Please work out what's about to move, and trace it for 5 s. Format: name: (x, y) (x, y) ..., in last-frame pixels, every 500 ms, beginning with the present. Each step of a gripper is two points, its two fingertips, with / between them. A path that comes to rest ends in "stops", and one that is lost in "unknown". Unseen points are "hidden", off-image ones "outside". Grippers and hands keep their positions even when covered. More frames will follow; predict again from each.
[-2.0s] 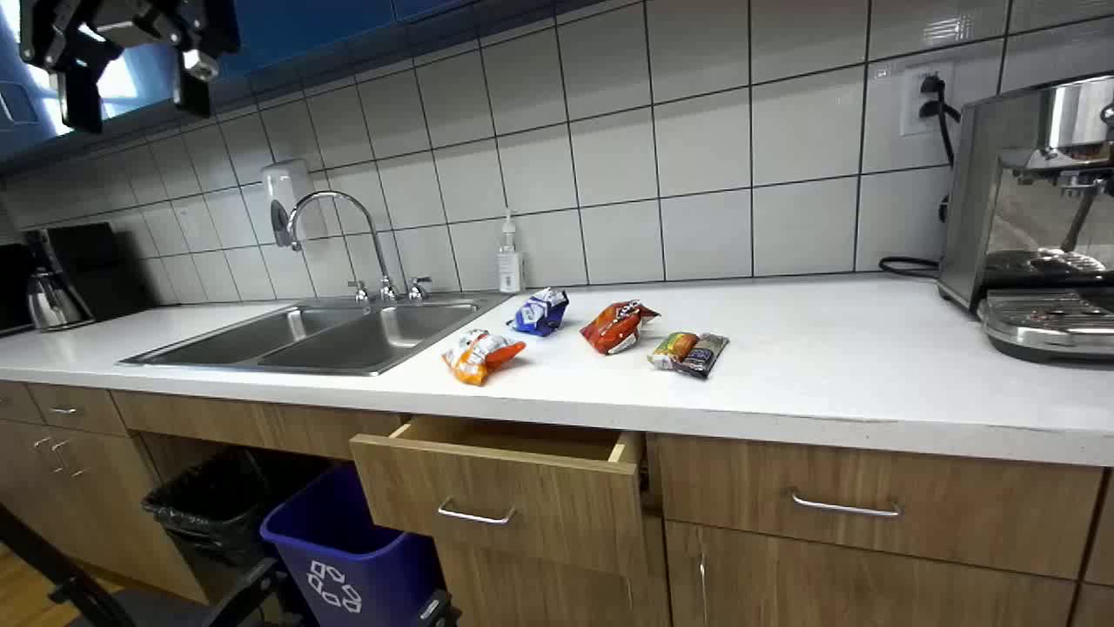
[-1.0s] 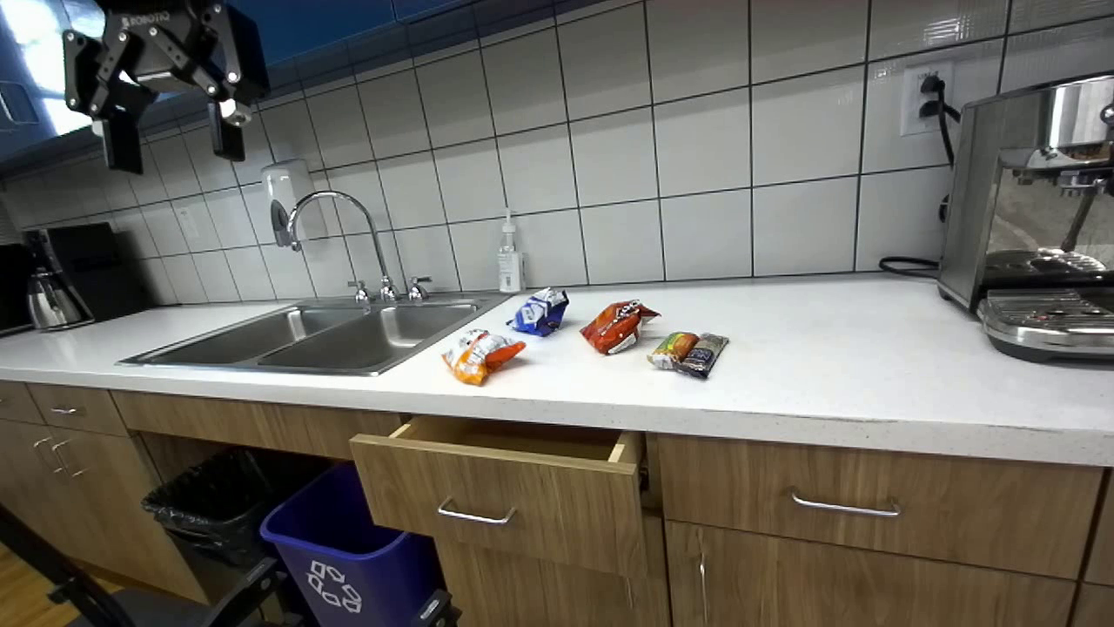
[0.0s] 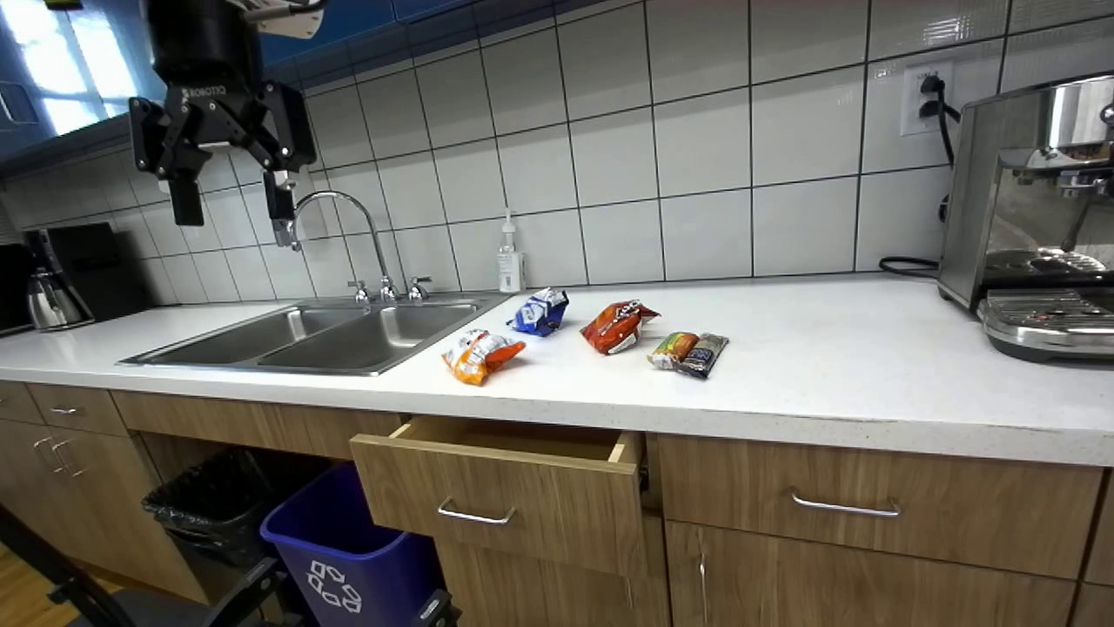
gripper: (287, 220)/(199, 225) (316, 247)/(233, 251) (350, 269)/(273, 273) (385, 295)/(313, 298) (419, 323)/(350, 327) (445, 350)/(378, 355) (462, 374)/(398, 379) (474, 386)/(413, 391) (489, 396)/(431, 399) (501, 409)/(444, 412) (508, 421)/(452, 423)

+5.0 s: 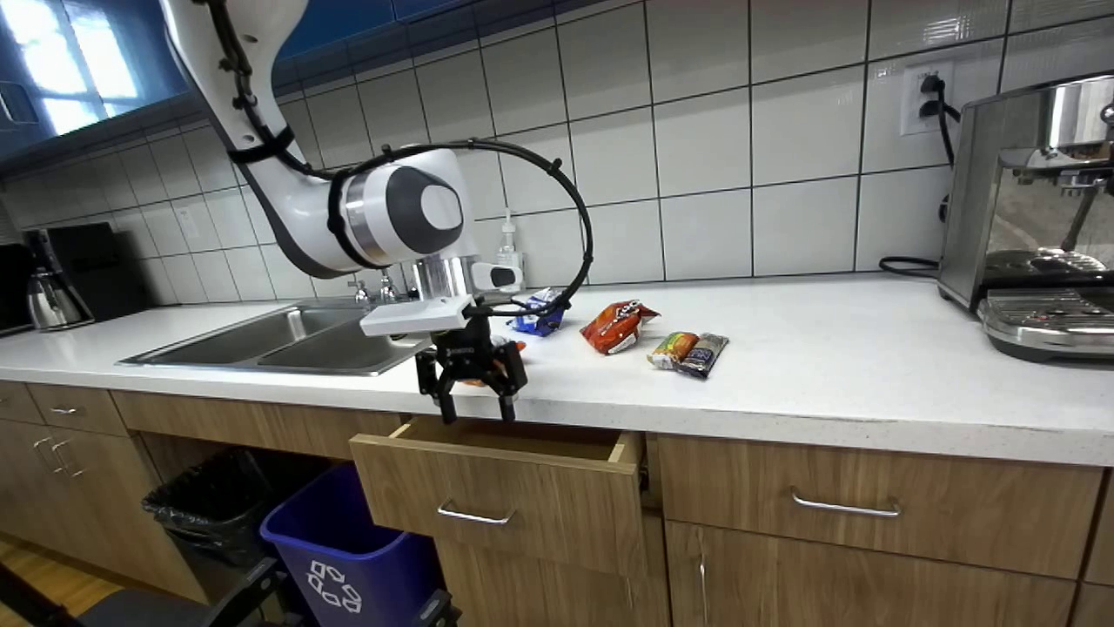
wooden drawer with metal handle: (501, 488) (501, 488) (501, 488) (501, 488) (500, 489) (499, 491) (498, 493) (488, 504) (475, 517) stops
gripper: (508, 421)/(452, 423) (510, 424)/(455, 426) (510, 426)/(454, 428) (507, 436)/(451, 439) (519, 441)/(464, 443) (520, 449)/(465, 450) (512, 460)/(457, 460) (497, 480)/(439, 478) (475, 507)/(414, 502) (465, 514)/(405, 508) (462, 519)/(400, 512)

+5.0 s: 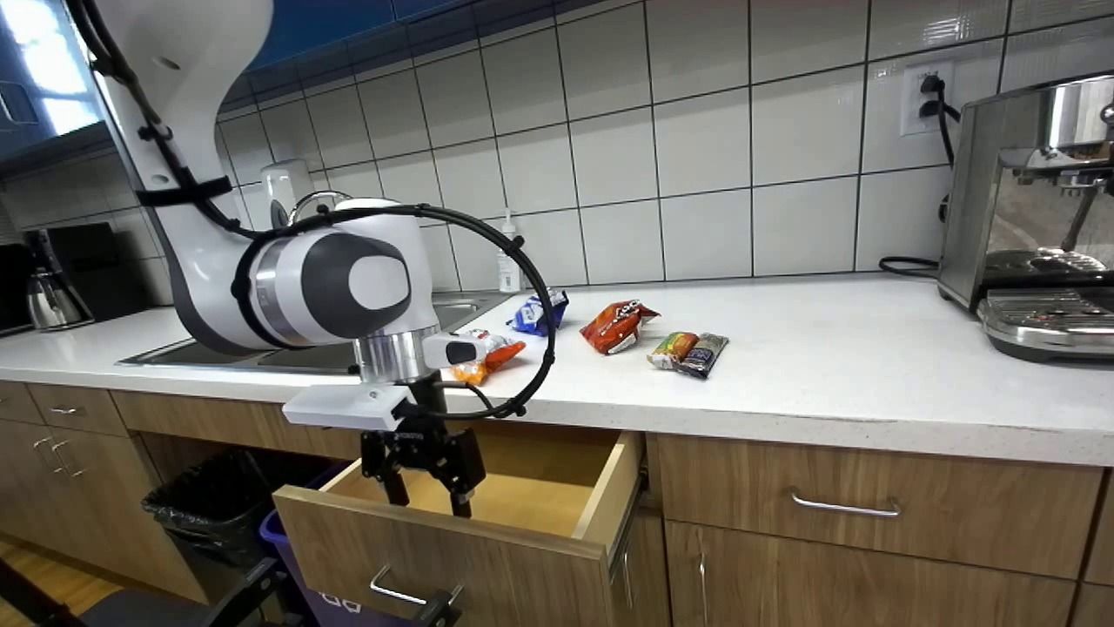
gripper: (462, 519)/(400, 512) (454, 527)/(392, 520) (449, 510)/(390, 501) (451, 467)/(393, 461) (450, 434)/(392, 430) (451, 407)/(393, 405) (462, 371)/(407, 372) (482, 343)/(428, 346) (500, 320)/(448, 326) (513, 310)/(462, 316) (516, 313)/(467, 318)

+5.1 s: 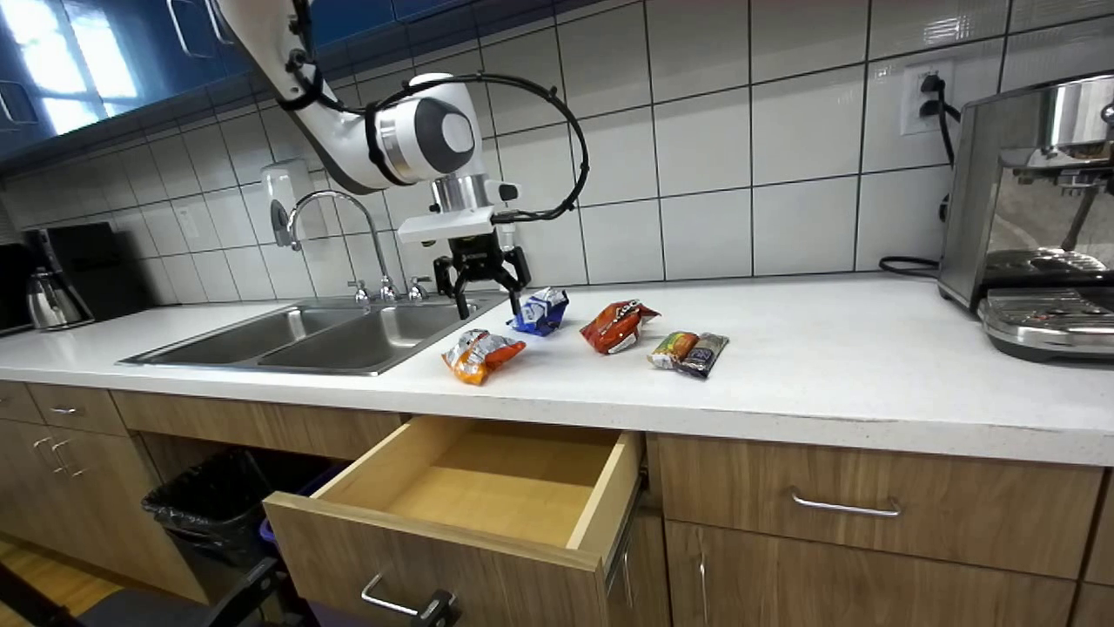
orange Cheetos bag: (482, 355) (482, 355) (482, 355) (480, 355) (479, 357) (473, 359) (469, 363) (461, 371) (450, 389) (448, 432) (446, 477)
gripper: (517, 313)/(468, 319) (518, 324)/(470, 329) (510, 346)/(463, 351) (508, 349)/(461, 355) (507, 349)/(460, 355) (507, 357)/(460, 364) (504, 361)/(456, 369) (498, 369)/(447, 378) (491, 377)/(437, 387) (484, 379)/(427, 391) (481, 370)/(424, 383)

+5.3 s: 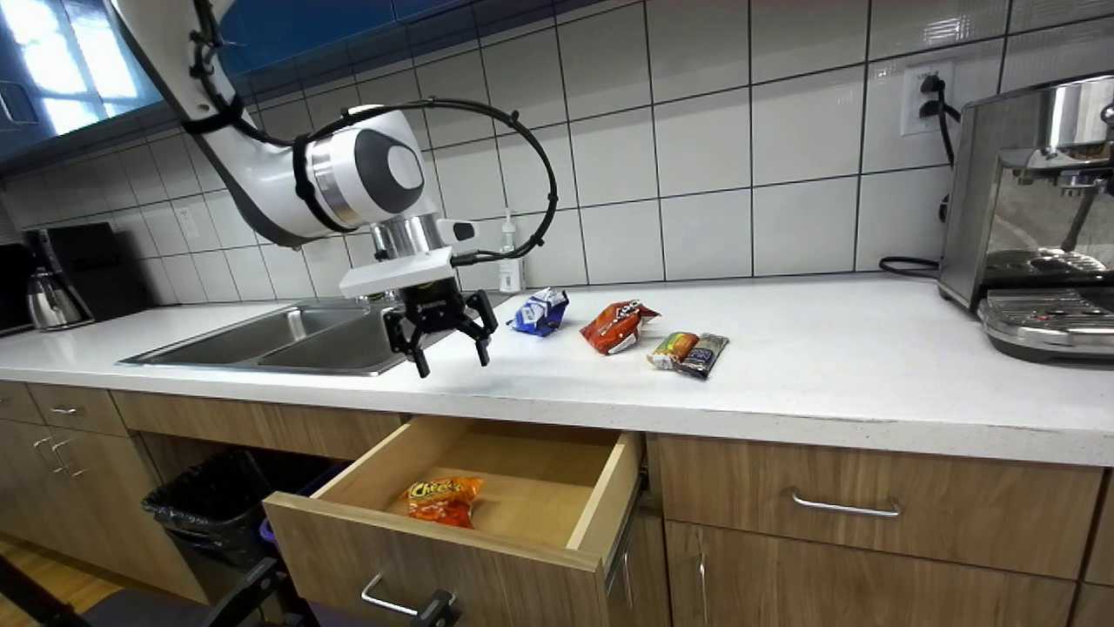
gripper: (484, 363)/(428, 376) (493, 348)/(438, 361) (495, 344)/(441, 357) (496, 332)/(443, 345) (511, 311)/(460, 322) (531, 298)/(483, 307) (541, 290)/(496, 297) (550, 285)/(507, 292) (559, 281)/(517, 289) (566, 284)/(525, 292) (568, 288)/(527, 296)

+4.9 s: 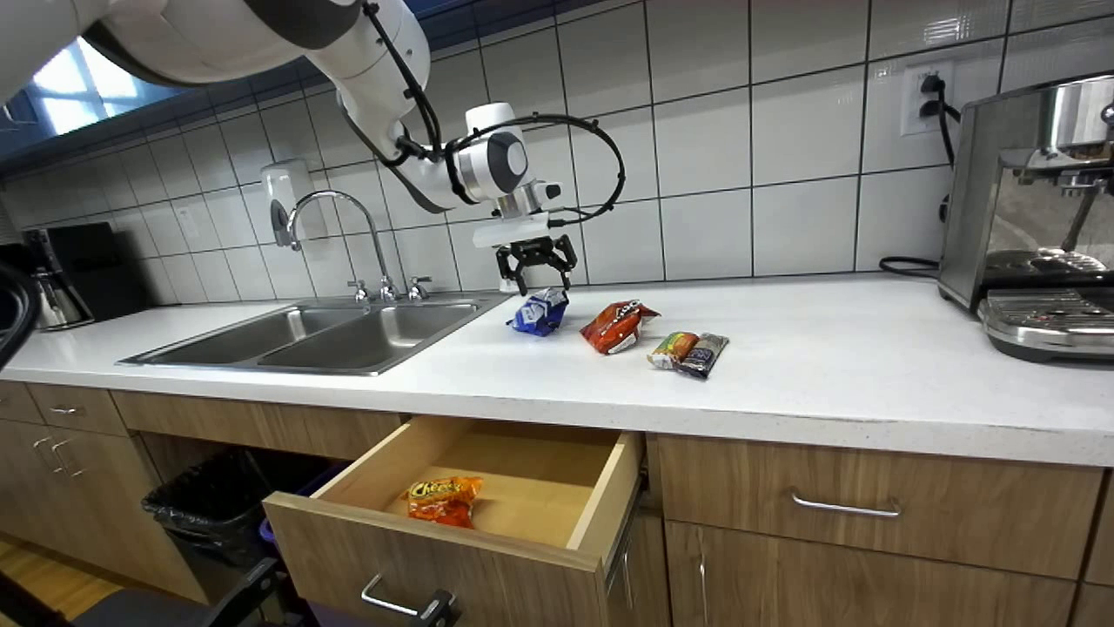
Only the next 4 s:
blue and white snack bag: (540, 313) (540, 313) (540, 313) (540, 313) (536, 314) (528, 318) (519, 326) (510, 335) (503, 345)
gripper: (567, 288)/(527, 295) (569, 291)/(529, 299) (571, 298)/(530, 306) (567, 299)/(527, 306) (564, 306)/(523, 314) (554, 312)/(512, 319) (545, 317)/(501, 324) (534, 324)/(487, 331) (528, 332)/(478, 339)

